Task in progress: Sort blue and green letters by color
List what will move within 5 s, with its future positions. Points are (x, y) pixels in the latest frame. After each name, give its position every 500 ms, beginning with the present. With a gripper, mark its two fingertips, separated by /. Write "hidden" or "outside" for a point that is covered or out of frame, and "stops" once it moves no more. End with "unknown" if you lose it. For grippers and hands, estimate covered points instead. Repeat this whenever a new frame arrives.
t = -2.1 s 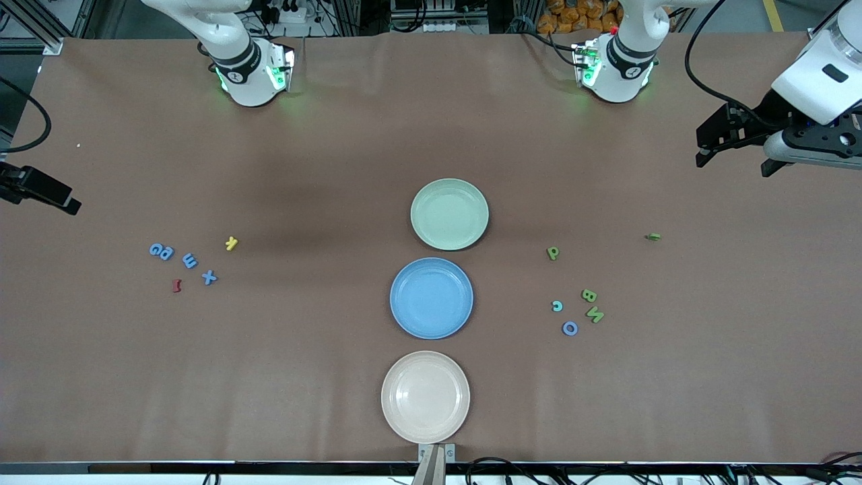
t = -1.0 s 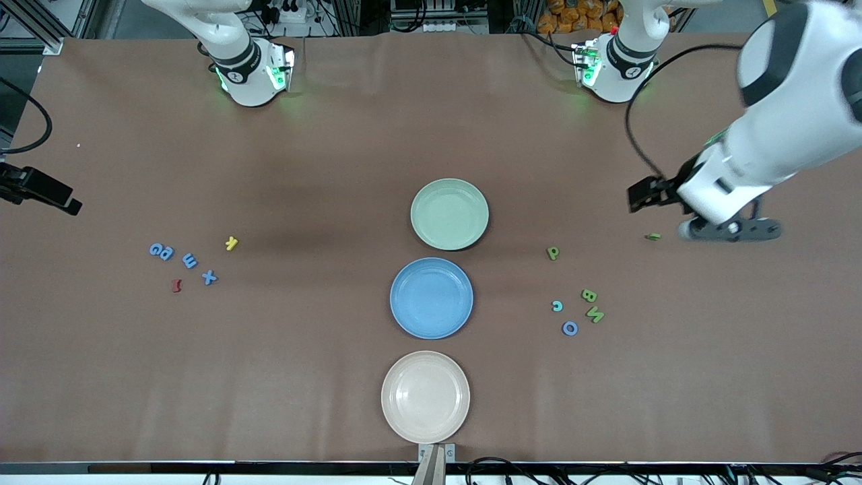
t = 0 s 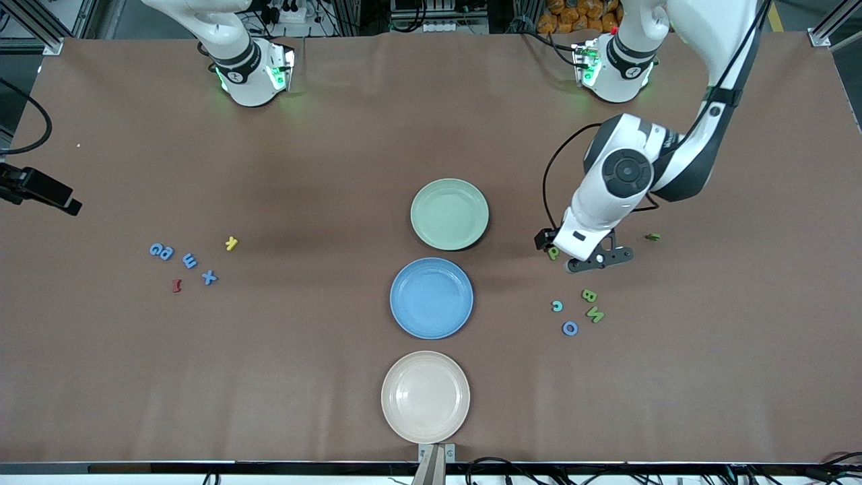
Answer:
green letter P: (552, 252) (552, 252) hidden hidden hidden hidden hidden (529, 268) (503, 254) (457, 230) (447, 232)
robot's left gripper: (546, 249)/(583, 240) (537, 252)/(571, 242) (536, 256)/(567, 245) (537, 258)/(568, 246) (537, 258)/(568, 247) (543, 255)/(553, 251) (542, 259)/(551, 255) (532, 268)/(542, 264) (497, 258)/(506, 254) (454, 229)/(463, 226) (445, 226)/(470, 218)
robot's right gripper: (26, 200)/(77, 210) (26, 200)/(77, 210) (27, 200)/(78, 210) (27, 201)/(79, 211) (30, 203)/(81, 212) (30, 203)/(81, 213) (30, 203)/(81, 213) (30, 203)/(80, 213) (29, 203)/(80, 213) (40, 214)/(89, 224) (70, 249)/(113, 256)

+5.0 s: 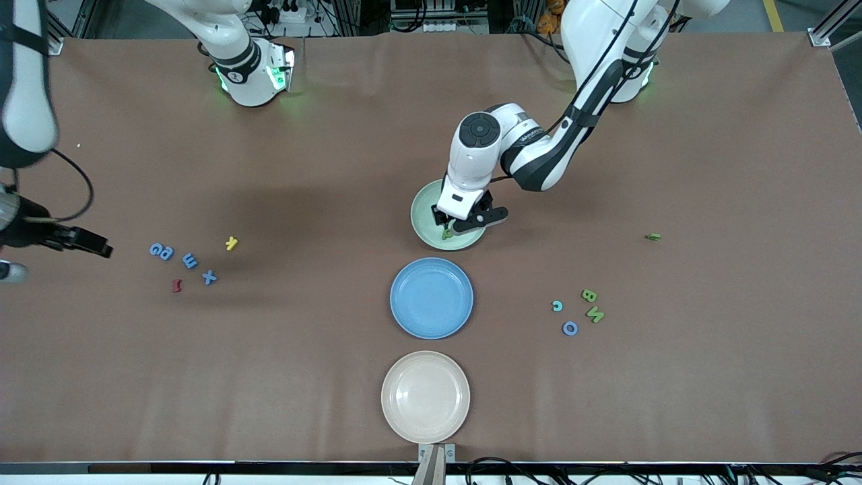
blue letter X: (209, 278) (209, 278) (209, 278) (209, 278) (209, 278) (209, 278) (209, 278) (205, 281) (238, 291) (285, 296) (340, 294)
robot's left gripper: (445, 226)/(467, 219) (469, 244)/(500, 230) (534, 279)/(564, 259) (603, 290)/(629, 265) (638, 288)/(660, 261) (672, 274)/(687, 243) (677, 265)/(681, 232) (662, 263)/(662, 231) (651, 259)/(651, 228) stops
robot's right gripper: (65, 246)/(108, 252) (120, 254)/(156, 264) (148, 270)/(185, 273) (164, 290)/(201, 282) (187, 286)/(221, 275) (196, 279)/(227, 268) (203, 278)/(213, 275) (199, 281)/(209, 278) (233, 292)/(244, 293) (285, 294)/(295, 298) (354, 294)/(363, 299)

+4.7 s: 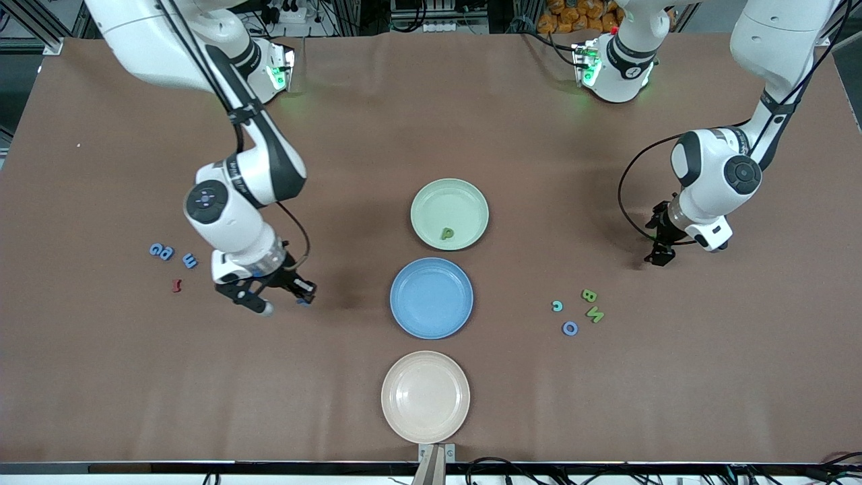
small green letter: (652, 237) (652, 237) (652, 237) (652, 237) hidden hidden hidden hidden hidden (430, 221) (430, 221)
blue letter X: (300, 298) (360, 292) (416, 287) (423, 288) stops
robot's left gripper: (650, 260)/(649, 229) (651, 260)/(650, 229) (650, 257)/(650, 232) (651, 246)/(651, 241) (654, 249)/(654, 245) (624, 259)/(625, 255) (556, 250)/(559, 247) (480, 239)/(483, 237) (433, 224)/(444, 218) (441, 242)/(469, 225) (493, 274)/(523, 257)
robot's right gripper: (303, 295)/(312, 299) (375, 292)/(385, 296) (414, 285)/(423, 289) (411, 281)/(430, 292) (362, 289)/(397, 300) (262, 298)/(302, 297) (186, 276)/(225, 262) (149, 260)/(185, 244) (153, 255)/(187, 237) (164, 262)/(197, 245) (171, 269)/(203, 253)

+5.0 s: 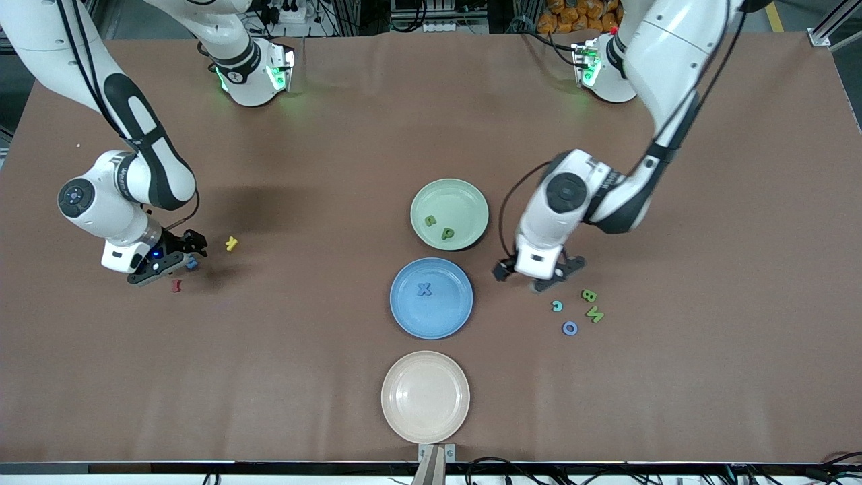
green letter B: (589, 295) (589, 295) (589, 295) (589, 295) (589, 295) (589, 295) hidden hidden hidden hidden (443, 221)
blue letter E: (190, 261) (190, 262) (186, 265) (189, 269) (195, 274) (203, 280) (249, 294) (309, 304) (367, 305) (407, 295) (427, 296)
robot's left gripper: (500, 277)/(530, 260) (574, 304)/(596, 280) (591, 307)/(604, 276) (586, 302)/(599, 272) (584, 303)/(597, 273) (589, 301)/(594, 288) (585, 302)/(589, 292) (539, 287)/(544, 278) (466, 231)/(473, 223) (445, 212)/(458, 197) (470, 243)/(487, 213)
robot's right gripper: (171, 270)/(203, 254) (170, 270)/(202, 255) (175, 267)/(193, 258) (178, 266)/(189, 261) (184, 269)/(194, 265) (199, 279)/(209, 276) (245, 292)/(255, 292) (308, 302)/(318, 304) (363, 304)/(373, 307) (410, 289)/(420, 292) (404, 286)/(426, 296)

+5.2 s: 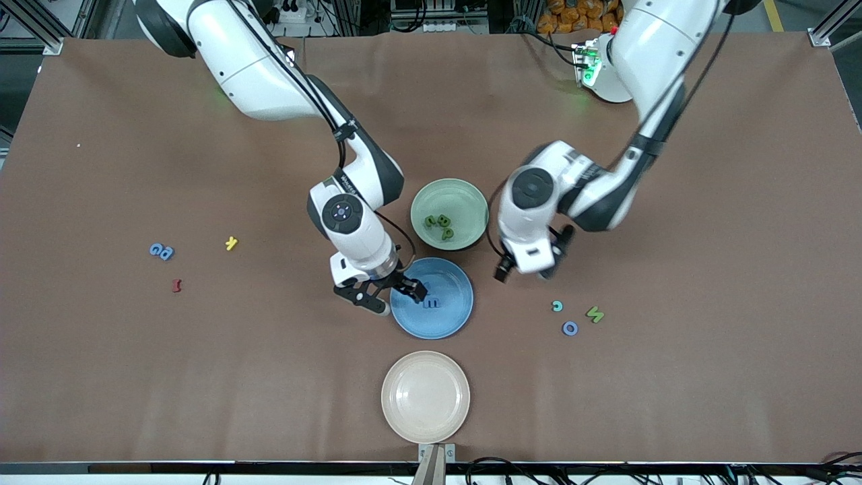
blue letter G: (156, 249) hidden hidden hidden (156, 249) (156, 249) (156, 249) (156, 249) (151, 253) (146, 254) (143, 262)
robot's left gripper: (506, 275)/(522, 244) (567, 309)/(584, 277) (586, 312)/(606, 283) (589, 322)/(610, 294) (584, 326)/(605, 300) (584, 327)/(605, 300) (588, 323)/(596, 312) (588, 323)/(596, 313) (579, 327)/(587, 317) (529, 311)/(538, 302) (514, 275)/(525, 267)
robot's right gripper: (385, 286)/(416, 299) (312, 313)/(348, 319) (206, 304)/(246, 300) (130, 276)/(169, 263) (113, 263)/(149, 247) (134, 252)/(167, 237) (141, 256)/(173, 240) (138, 256)/(167, 242) (144, 256)/(157, 249) (142, 257)/(154, 251) (127, 260)/(140, 254)

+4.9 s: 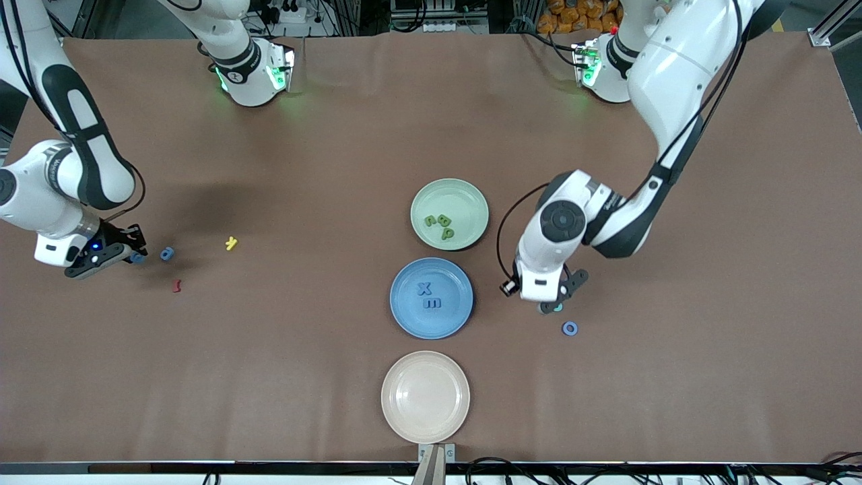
blue letter G: (136, 257) (160, 273) (219, 291) (295, 305) (364, 293) (406, 284) (415, 281) (422, 278) stops
robot's left gripper: (514, 289)/(523, 280) (522, 251)/(533, 243) (489, 223)/(500, 215) (456, 190)/(467, 182) (449, 193)/(471, 176) (475, 234)/(498, 208) (540, 276)/(561, 246) (592, 301)/(617, 273) (622, 305)/(654, 284) (622, 291)/(659, 281) (622, 257)/(660, 256)
robot's right gripper: (130, 259)/(143, 252) (148, 272)/(162, 267) (212, 289)/(226, 288) (290, 303)/(304, 305) (357, 299)/(371, 301) (414, 276)/(427, 278) (416, 270)/(442, 275) (393, 284)/(427, 290) (301, 315)/(339, 319) (185, 304)/(222, 314) (110, 263)/(139, 282)

